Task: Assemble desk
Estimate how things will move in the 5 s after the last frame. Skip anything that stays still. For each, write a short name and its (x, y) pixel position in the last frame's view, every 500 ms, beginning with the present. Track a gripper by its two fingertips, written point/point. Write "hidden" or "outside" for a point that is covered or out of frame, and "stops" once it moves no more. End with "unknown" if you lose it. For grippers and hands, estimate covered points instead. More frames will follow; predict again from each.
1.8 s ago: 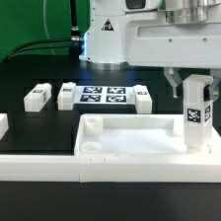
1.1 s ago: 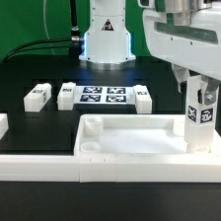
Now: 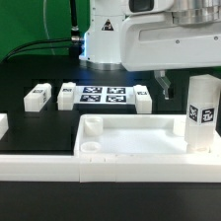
gripper: (176, 97)/outside (181, 95)/outside (191, 96)/(215, 91) (193, 95)/(213, 93) (190, 95)/(212, 96) (192, 93)/(209, 97) (193, 91)/(209, 99) (188, 89)/outside (182, 92)/outside (186, 96)/outside (193, 99)/outside

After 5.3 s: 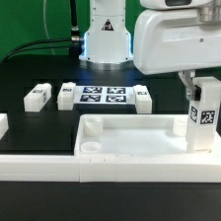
gripper: (198, 98)/(218, 96) (194, 98)/(216, 98) (191, 96)/(209, 100) (185, 93)/(219, 101) (179, 95)/outside (175, 98)/outside (179, 102)/(216, 92) (186, 101)/(210, 94) (190, 99)/(208, 96) (191, 97)/(212, 97) (195, 95)/(213, 99)

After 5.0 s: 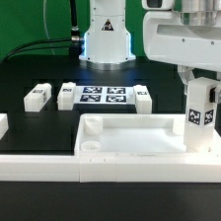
gripper: (195, 95)/(213, 99) (190, 94)/(218, 101) (181, 96)/outside (182, 99)/outside (182, 102)/(219, 94) (193, 100)/(209, 96) (192, 99)/(212, 98) (193, 98)/(213, 100) (196, 97)/(213, 101) (187, 94)/outside (187, 96)/outside

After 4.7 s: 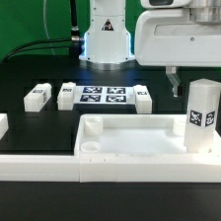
white desk leg: (202, 116) (202, 116) (202, 116) (202, 116) (203, 116) (201, 116) (192, 116) (187, 114) (193, 110) stops
white desk top: (148, 139) (148, 139) (148, 139) (148, 139) (148, 138) (146, 137) (138, 134) (133, 134) (137, 135) stops
gripper: (185, 95)/outside (190, 98)/outside (193, 101)/outside (199, 99)/(217, 94) (200, 98)/(216, 95) (195, 97)/(217, 97) (185, 96)/(207, 99) (172, 94)/(201, 100) (169, 69)/(217, 74) (164, 64)/(210, 68) (163, 66)/(208, 70)

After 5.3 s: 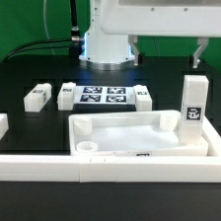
gripper: (146, 64)/(188, 66) (134, 71)/(175, 72) (119, 93)/(157, 95) (112, 97)/(148, 98) (110, 99)/(144, 100) (113, 91)/(146, 93) (117, 93)/(150, 93) (120, 93)/(152, 94) (119, 93)/(150, 95) (120, 94)/(151, 97) (121, 96)/(152, 98)

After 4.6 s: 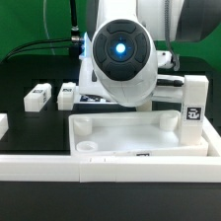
white desk leg: (143, 99) (144, 99) (145, 99) (145, 99) hidden hidden hidden hidden hidden (131, 86) (129, 82)
gripper: (119, 94)/(150, 97) (122, 95)/(152, 97) (123, 94)/(154, 95) (125, 97)/(157, 97) (126, 99)/(157, 99) (127, 105)/(158, 105) (134, 102)/(149, 103) (132, 102)/(145, 103) (124, 83)/(139, 82) (122, 83)/(137, 82) (121, 70)/(138, 68)

